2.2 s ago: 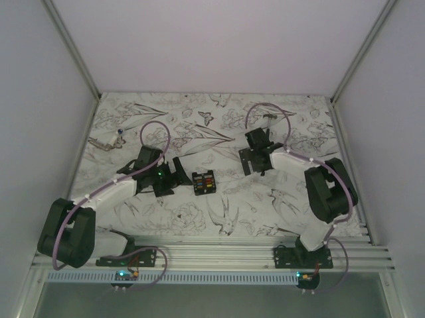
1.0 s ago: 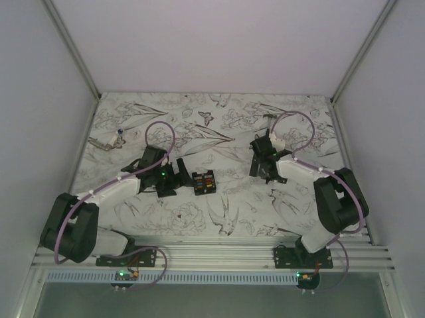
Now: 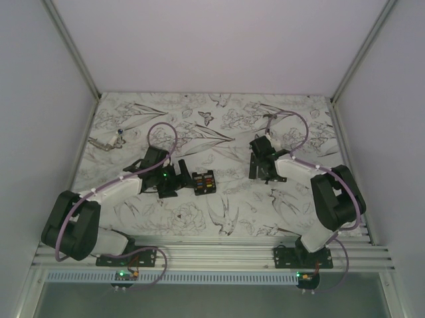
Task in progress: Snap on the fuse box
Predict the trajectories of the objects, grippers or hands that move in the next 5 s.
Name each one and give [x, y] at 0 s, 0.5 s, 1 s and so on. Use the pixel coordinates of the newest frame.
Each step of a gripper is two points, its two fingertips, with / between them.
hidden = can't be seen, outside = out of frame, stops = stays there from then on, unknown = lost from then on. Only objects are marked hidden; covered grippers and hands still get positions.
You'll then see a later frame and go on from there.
clear fuse box cover: [263, 172] [262, 172] [253, 172] [234, 174] [208, 176] [207, 178] stops
robot's left gripper: [177, 194]/[196, 186] [181, 191]/[195, 185] [193, 186]/[204, 182] [197, 186]/[211, 180] [173, 191]/[189, 180] [171, 189]/[187, 178] [171, 189]/[187, 178] [171, 189]/[187, 178] [171, 189]/[187, 179] [171, 189]/[187, 179] [179, 188]/[193, 179]
robot's right gripper: [257, 177]/[278, 179] [254, 178]/[275, 178] [243, 177]/[263, 174] [225, 179]/[244, 173] [201, 182]/[220, 174] [200, 182]/[220, 176] [200, 183]/[220, 177] [199, 182]/[220, 177] [197, 182]/[218, 177] [194, 182]/[216, 177] [206, 177]/[226, 173]

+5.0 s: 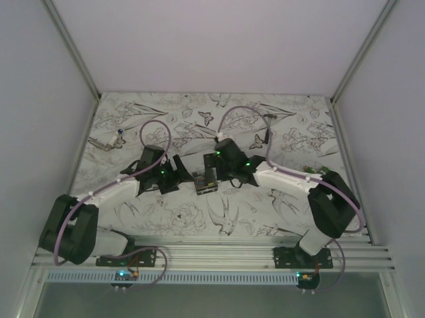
black fuse box base: [205, 183] [205, 183] [205, 183] [210, 189] [212, 192] [212, 192] [213, 192] stops
clear fuse box cover: [205, 181] [205, 181] [205, 181] [210, 188] [212, 191] [212, 190] [213, 190] stops
robot's left gripper: [179, 188]/[193, 179] [189, 185]/[198, 180] [195, 185]/[200, 183] [200, 192]/[205, 190] [196, 191]/[205, 186] [200, 187]/[205, 184] [204, 186]/[208, 183] [201, 190]/[208, 186] [200, 201]/[206, 198] [203, 201]/[205, 200] [192, 198]/[203, 194]
robot's right gripper: [206, 177]/[226, 173] [213, 176]/[222, 175] [213, 184]/[216, 184] [219, 191]/[222, 191] [219, 184]/[226, 184] [217, 184]/[221, 185] [221, 183]/[223, 183] [222, 192]/[227, 192] [220, 199]/[226, 199] [220, 201]/[223, 202] [223, 193]/[234, 193]

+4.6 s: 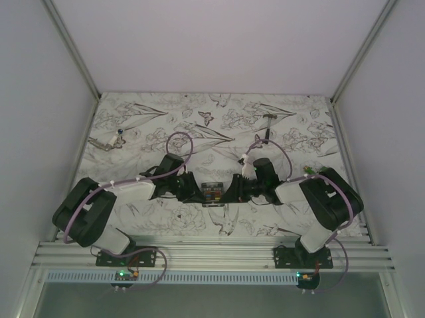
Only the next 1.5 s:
robot's left gripper: [203, 201]/[206, 200] [187, 192]/[201, 187] [134, 173]/[156, 165] [125, 171]/[147, 168]
robot's right gripper: [220, 201]/[223, 202] [225, 186]/[239, 184] [273, 156]/[295, 158] [285, 161]/[307, 163]

